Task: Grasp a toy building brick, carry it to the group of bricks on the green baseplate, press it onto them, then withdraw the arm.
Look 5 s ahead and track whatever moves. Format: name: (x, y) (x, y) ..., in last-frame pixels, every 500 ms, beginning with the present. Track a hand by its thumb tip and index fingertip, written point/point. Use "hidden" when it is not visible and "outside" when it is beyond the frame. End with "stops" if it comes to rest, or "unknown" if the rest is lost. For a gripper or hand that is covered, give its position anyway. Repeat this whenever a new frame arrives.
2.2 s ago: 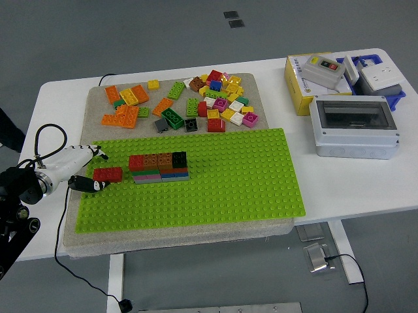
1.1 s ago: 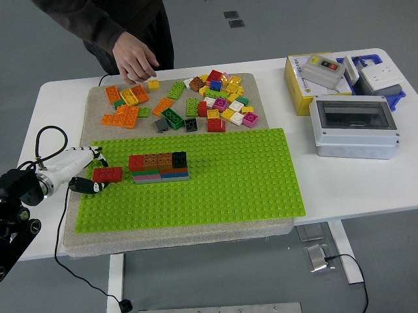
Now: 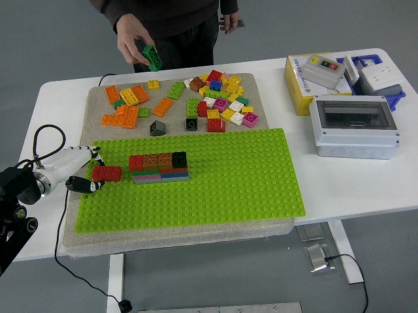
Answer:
long red brick: (106, 173) (107, 175) (108, 175) (93, 164) (86, 150) (111, 138) (152, 133) (152, 136) (147, 139) (162, 147) (173, 153)
long dark green brick: (152, 58) (128, 56) (114, 85) (104, 96) (96, 108) (95, 138) (103, 174) (108, 177) stops
white and black robot hand: (103, 183)/(103, 165) (106, 183)/(106, 166) (108, 183)/(108, 167) (93, 172)/(92, 156) (86, 158)/(85, 142) (111, 146)/(111, 129) (151, 141)/(152, 124) (152, 145)/(150, 128) (148, 148)/(143, 131) (163, 157)/(158, 140) (174, 163)/(170, 145)
human hand on the left: (153, 46)/(148, 64) (137, 51)/(129, 48) (118, 78)/(109, 94) (109, 88)/(99, 104) (101, 99)/(90, 113) (97, 128)/(91, 143) (99, 162)/(99, 180) (108, 153)/(101, 173) (117, 129)/(109, 154) (120, 126)/(114, 151) (121, 126)/(114, 151)
human hand on the right: (225, 29)/(228, 33) (239, 30)/(240, 33) (213, 33)/(215, 35) (213, 32)/(215, 34) (209, 31)/(211, 33) (204, 26)/(205, 28) (198, 20)/(199, 23) (200, 23)/(202, 26) (208, 33)/(209, 36) stops

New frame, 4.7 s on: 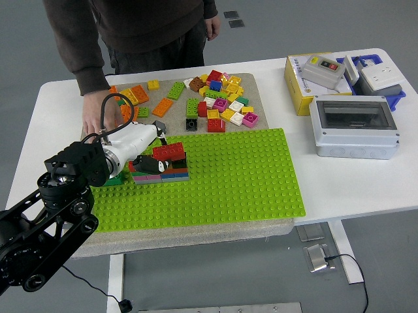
robot's left hand: (163, 145) (170, 145) (171, 142) (164, 143) (165, 145) (165, 145) (166, 144) (165, 145) (166, 145) (164, 144) (163, 147)

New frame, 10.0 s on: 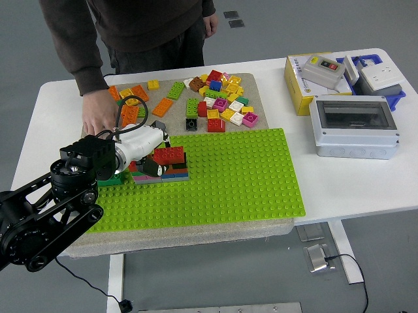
white and black robot hand: (166, 168)/(168, 147) (167, 170)/(168, 147) (167, 166)/(169, 147) (166, 162)/(168, 143) (166, 160)/(167, 141) (164, 158)/(164, 138) (166, 165)/(167, 146) (169, 171)/(170, 151) (172, 172)/(173, 152) stops

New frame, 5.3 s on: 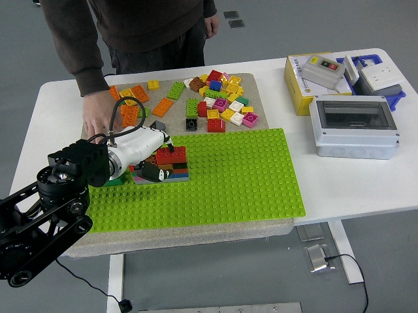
white and black robot hand: (171, 172)/(172, 151) (172, 173)/(172, 153) (174, 175)/(174, 154) (172, 173)/(172, 152) (161, 165)/(161, 145) (140, 158)/(138, 139) (104, 144)/(99, 128) (76, 120)/(73, 107) (70, 113)/(68, 101) (69, 114)/(67, 103) (69, 114)/(68, 105)
human hand on the left: (120, 128)/(114, 151) (120, 128)/(114, 151) (121, 129)/(115, 151) (121, 129)/(115, 151) (120, 128)/(114, 151) (120, 129)/(114, 152) (120, 128)/(114, 151) (99, 83)/(88, 101) outside outside outside
human hand on the right: (208, 35)/(210, 38) (208, 35)/(210, 38) (209, 35)/(210, 38) (209, 35)/(210, 38) (208, 35)/(210, 38) (208, 35)/(209, 38) (208, 34)/(209, 37) (210, 36)/(214, 38) (151, 46)/(158, 49) outside outside

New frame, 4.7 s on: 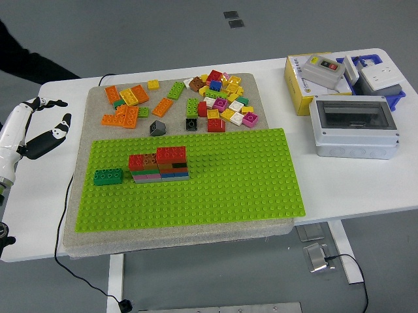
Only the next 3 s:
white and black robot hand: (69, 115)/(67, 105) (69, 114)/(68, 105) (72, 115)/(72, 107) (77, 118)/(77, 110) stops

